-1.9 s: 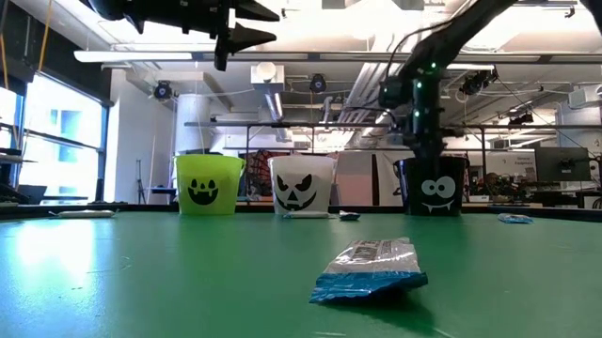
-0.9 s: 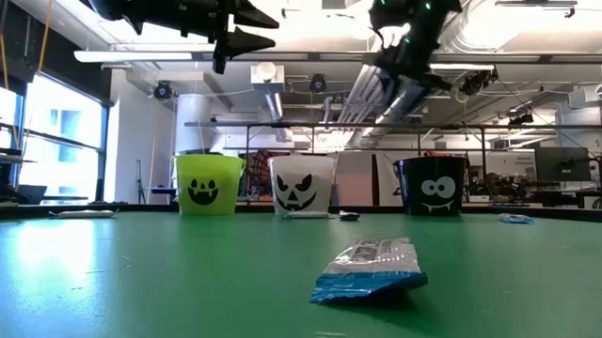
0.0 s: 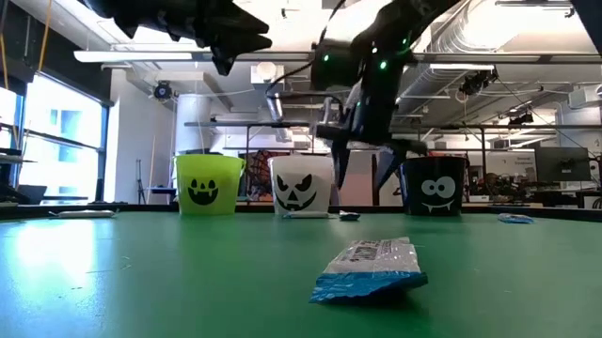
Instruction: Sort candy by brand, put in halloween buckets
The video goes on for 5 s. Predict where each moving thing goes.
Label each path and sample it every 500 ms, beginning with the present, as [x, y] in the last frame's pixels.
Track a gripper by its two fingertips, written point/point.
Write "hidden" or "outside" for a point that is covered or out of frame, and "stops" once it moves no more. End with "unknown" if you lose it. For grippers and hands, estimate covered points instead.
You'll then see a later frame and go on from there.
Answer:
blue and white snack bar: [349, 216] [349, 216] [352, 216] [357, 214] [355, 184] [402, 131] [430, 156] hidden hidden hidden hidden
green and white snack bar: [309, 215] [309, 215] [309, 215] [308, 215] [293, 215] stops
robot's left gripper: [271, 43]/[269, 31] [248, 42]/[247, 36] [241, 48]/[240, 42] [242, 48]/[240, 42] [242, 47]/[241, 41] [242, 47]/[241, 42] [242, 48]/[241, 42] [236, 69]/[236, 63] [236, 70]/[236, 64] [214, 83]/[214, 79] [144, 124]/[144, 124]
robot's right gripper: [341, 187]/[374, 192] [334, 210]/[365, 214] [343, 218]/[358, 220] [352, 216]/[359, 216] [358, 183]/[358, 183] [400, 129]/[400, 129] [427, 152]/[427, 152] [426, 176]/[426, 176] [431, 175]/[438, 173] [416, 115]/[425, 116] [373, 76]/[373, 76]

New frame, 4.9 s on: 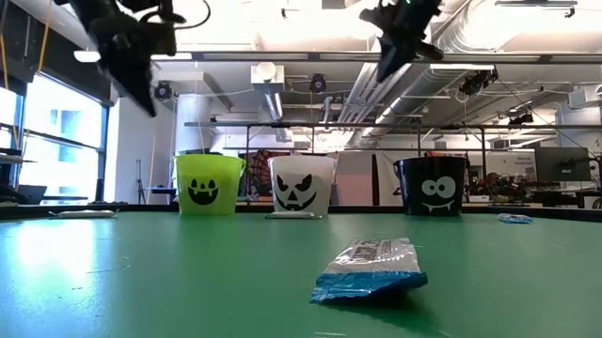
green and white snack bar: [84, 214] [84, 214] [84, 214] [84, 214] [84, 214] [94, 202] [157, 153] [212, 104] [248, 63] [255, 44] [261, 37]
robot's left gripper: [157, 114]/[157, 114] [133, 166]/[133, 166] [113, 194]/[114, 197] [105, 206]/[108, 210] [95, 218]/[97, 220] [108, 205]/[111, 205] [163, 158]/[168, 152] [226, 95]/[230, 86] [248, 64]/[251, 53] [256, 41]/[258, 30] [256, 40]/[259, 27]
robot's right gripper: [381, 83]/[381, 83] [359, 56]/[359, 56] [358, 51]/[358, 51] [358, 51]/[358, 51] [358, 50]/[358, 50] [357, 48]/[357, 48] [271, 25]/[271, 25] [241, 54]/[248, 60] [246, 41]/[264, 55] [252, 46]/[268, 56] [256, 50]/[258, 51]

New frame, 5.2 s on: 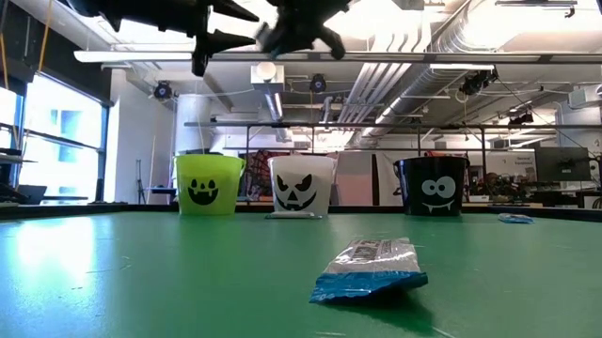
green and white snack bar: [264, 36] [366, 88] hidden hidden hidden hidden hidden hidden hidden hidden hidden
blue and white snack bar: [515, 219] [515, 219] [515, 219] [515, 219] [515, 219] [515, 219] [515, 219] [510, 218] [498, 217] [482, 218] [472, 219]
robot's right gripper: [265, 53]/[266, 53] [390, 92]/[390, 92] [430, 152]/[431, 152] [438, 177]/[441, 177] [420, 158]/[438, 160] [435, 129]/[455, 132] [483, 192]/[518, 195] [504, 222]/[525, 225] [502, 214]/[508, 215] [485, 201]/[485, 201] [451, 170]/[453, 170]

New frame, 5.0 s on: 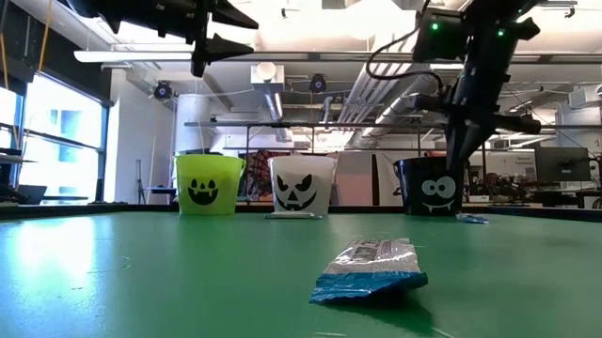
blue and white snack bar: [472, 219] [471, 219] [473, 219] [481, 218] [484, 218] [484, 218] [468, 217] [440, 191] [415, 153] [407, 127] hidden
robot's left gripper: [254, 49]/[259, 28] [252, 56]/[257, 35] [251, 61]/[256, 40] [251, 61]/[256, 41] [249, 67]/[254, 47] [247, 71]/[253, 52] [247, 71]/[253, 53] [247, 71]/[253, 53] [246, 72]/[252, 54] stops
robot's right gripper: [451, 170]/[453, 170] [453, 215]/[490, 218] [463, 227]/[465, 227] [453, 199]/[453, 199] [458, 199]/[454, 199] [466, 228]/[458, 224] [462, 227]/[461, 227] [428, 186]/[428, 186] [405, 131]/[405, 131] [416, 116]/[416, 116] [417, 160]/[417, 160]

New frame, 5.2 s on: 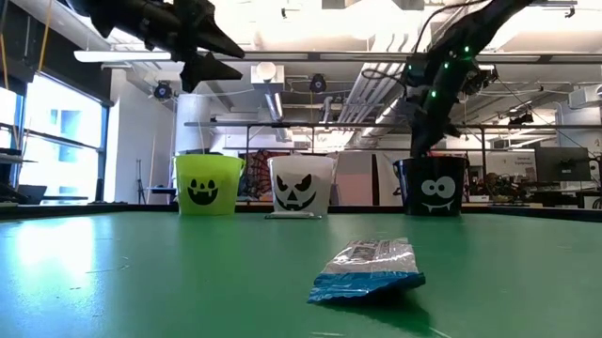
robot's left gripper: [243, 76]/[246, 57] [155, 74]/[152, 71] outside outside outside outside outside outside outside outside outside
robot's right gripper: [412, 159]/[413, 160] [384, 119]/[385, 120] [373, 93]/[373, 93] [372, 74]/[372, 74] [368, 62]/[368, 62] [368, 61]/[368, 61] [368, 61]/[368, 61] [359, 41]/[359, 41] [339, 3]/[338, 21] outside outside

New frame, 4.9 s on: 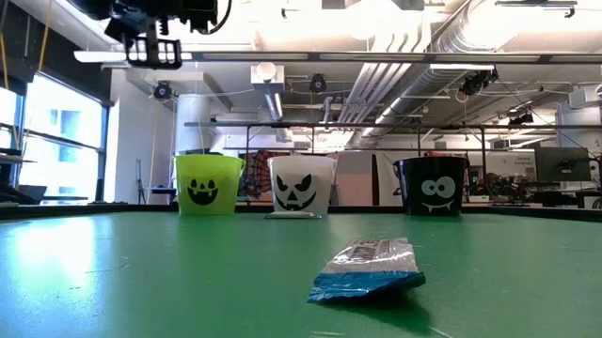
robot's left gripper: outside outside outside [260, 12]/outside [271, 22]/outside [270, 31]/[266, 1] [271, 30]/[267, 1] [271, 30]/[269, 4] [272, 40]/[272, 31] [269, 55]/[269, 55] [269, 101]/[269, 98]
robot's right gripper: outside outside outside outside [372, 85]/[372, 85] [420, 139]/[420, 139] [429, 165]/[432, 164] [417, 134]/[427, 132] [396, 107]/[396, 107] [379, 99]/[379, 99] [379, 93]/[379, 93]

